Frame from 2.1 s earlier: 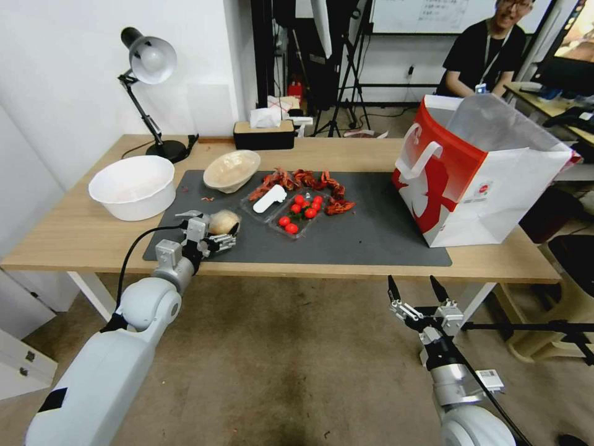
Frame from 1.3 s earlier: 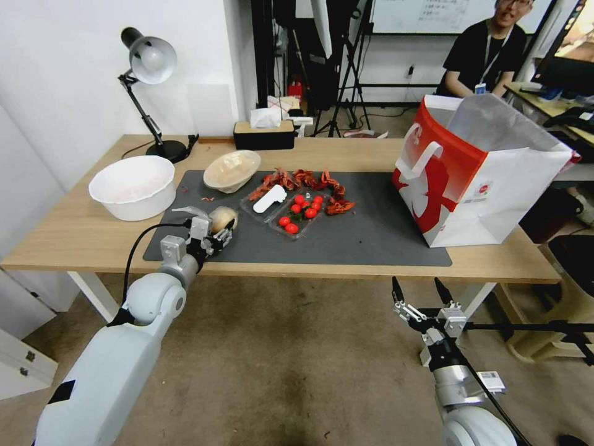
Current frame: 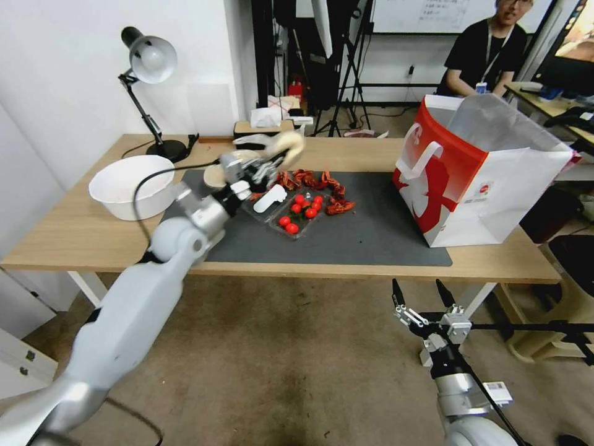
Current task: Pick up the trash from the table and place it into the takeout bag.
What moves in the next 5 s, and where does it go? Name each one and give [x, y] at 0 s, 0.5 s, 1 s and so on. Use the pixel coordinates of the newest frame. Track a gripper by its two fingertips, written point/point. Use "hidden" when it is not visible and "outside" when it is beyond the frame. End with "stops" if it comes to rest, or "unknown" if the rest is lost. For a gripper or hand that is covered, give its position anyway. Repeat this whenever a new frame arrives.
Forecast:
bun in clear plastic wrap: [280, 148] [352, 109] [408, 90] [446, 91] [467, 108] [476, 121] hidden hidden hidden hidden hidden
robot's left gripper: [294, 142]/[295, 143] [366, 96]/[368, 97] [417, 84]/[419, 85] [453, 90]/[455, 92] [469, 106]/[470, 108] [472, 107]/[485, 133] [457, 86]/[487, 122] [351, 85]/[392, 100] [297, 102]/[339, 110] [258, 134]/[300, 140] [224, 166]/[265, 168]
robot's right gripper: [439, 279]/[396, 279] [444, 279]/[400, 278] [449, 279]/[404, 278] [453, 280]/[408, 280] [456, 282]/[411, 282] [460, 284]/[415, 283] [461, 285]/[416, 283] [460, 286]/[415, 285] [456, 286]/[411, 285] [455, 285]/[410, 284] [452, 281]/[408, 281]

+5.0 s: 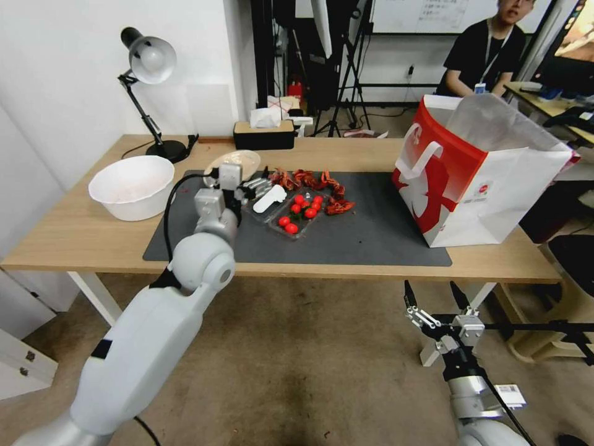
beige paper bowl: [232, 171] [232, 171] [232, 171] [232, 171] [232, 171] [232, 171] [232, 171] [232, 171] [233, 170] [238, 166] [267, 107]
robot's left gripper: [224, 166]/[265, 168] [205, 200]/[247, 201] [195, 225]/[238, 223] [188, 230]/[231, 227] [195, 219]/[232, 207] [212, 201]/[239, 181] [212, 199]/[237, 178] [207, 195]/[230, 173] [214, 190]/[224, 180] [221, 176]/[221, 175] [224, 128]/[224, 128]

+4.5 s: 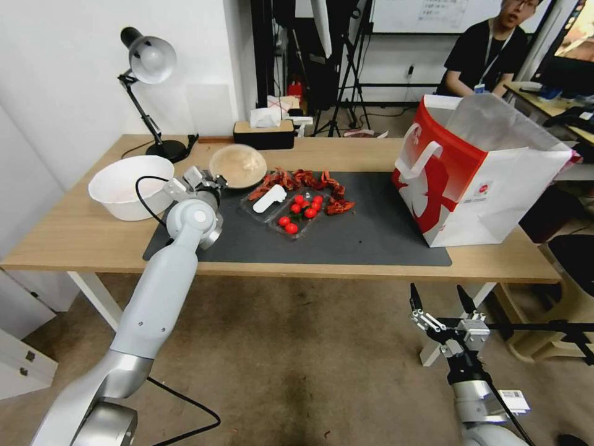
beige paper bowl: [238, 166] [267, 107] [306, 63] [381, 78] [456, 93] [497, 117] hidden hidden hidden hidden hidden
robot's left gripper: [221, 176]/[221, 175] [224, 128]/[224, 128] [255, 81]/[255, 81] [329, 52]/[329, 52] [448, 64]/[448, 64] [466, 90]/[475, 101] [398, 82]/[434, 104] [298, 127]/[341, 137] [250, 151]/[291, 158] [227, 177]/[269, 182] [200, 221]/[243, 221]
robot's right gripper: [460, 285]/[414, 283] [461, 284]/[415, 282] [462, 285]/[417, 283] [468, 286]/[421, 284] [473, 286]/[426, 283] [477, 290]/[430, 286] [472, 290]/[425, 287] [470, 290]/[423, 288] [468, 290]/[421, 287] [468, 288]/[421, 286] [469, 284]/[421, 283]

